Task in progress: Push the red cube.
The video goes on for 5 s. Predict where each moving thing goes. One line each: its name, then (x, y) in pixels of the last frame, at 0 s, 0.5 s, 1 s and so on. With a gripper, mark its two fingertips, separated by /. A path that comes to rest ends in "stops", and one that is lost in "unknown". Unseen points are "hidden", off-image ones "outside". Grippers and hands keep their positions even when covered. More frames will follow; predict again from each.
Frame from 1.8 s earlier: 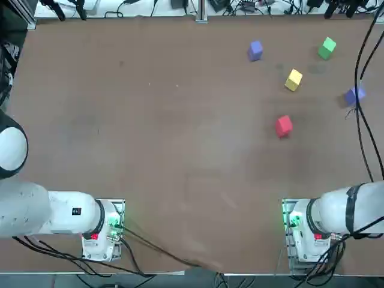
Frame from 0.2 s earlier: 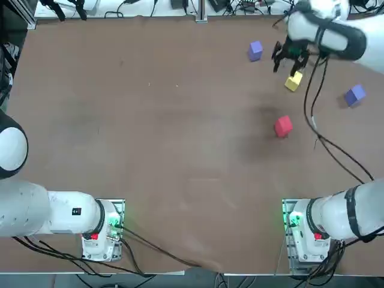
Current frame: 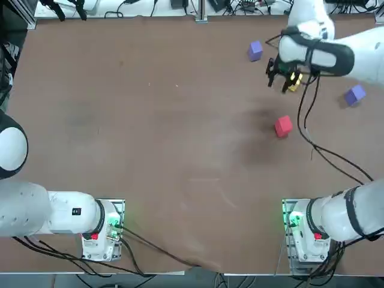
red cube: (284, 126) (284, 126) (284, 126) (284, 126) (284, 126) (284, 126) (284, 126) (283, 126) (286, 125) (291, 124) (297, 123)
right gripper: (269, 86)/(284, 92) (266, 103)/(276, 110) (266, 112)/(274, 120) (266, 120)/(272, 130) (270, 122)/(275, 132) (273, 122)/(277, 133) (274, 124)/(277, 134) (274, 126)/(278, 136) (278, 124)/(281, 135) (283, 122)/(286, 133) (289, 121)/(293, 132)

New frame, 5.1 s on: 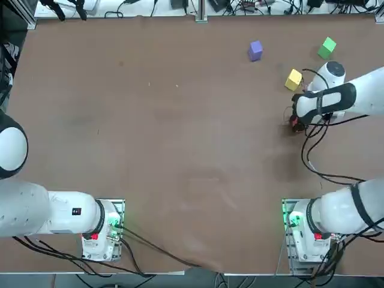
red cube: (299, 123) (307, 124) (316, 124) (325, 126) (334, 127) (341, 128) (348, 128) (355, 128) (361, 129) (364, 129) (365, 130)
right gripper: (291, 121)/(295, 131) (299, 121)/(304, 131) (307, 121)/(313, 132) (316, 123)/(322, 134) (326, 125)/(331, 136) (333, 127)/(339, 138) (340, 127)/(346, 138) (347, 127)/(353, 138) (353, 127)/(359, 138) (356, 127)/(362, 138) (356, 125)/(364, 140)

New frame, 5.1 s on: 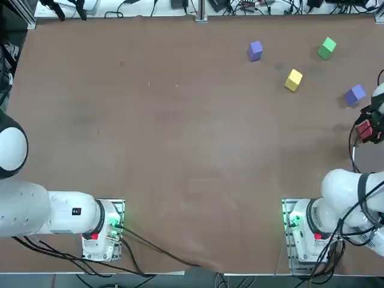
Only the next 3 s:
right gripper: (356, 124)/(365, 141) (355, 107)/(366, 125) (351, 73)/(367, 88) (347, 43)/(367, 52) (339, 25)/(361, 28) (328, 19)/(351, 19) (323, 22)/(346, 20)

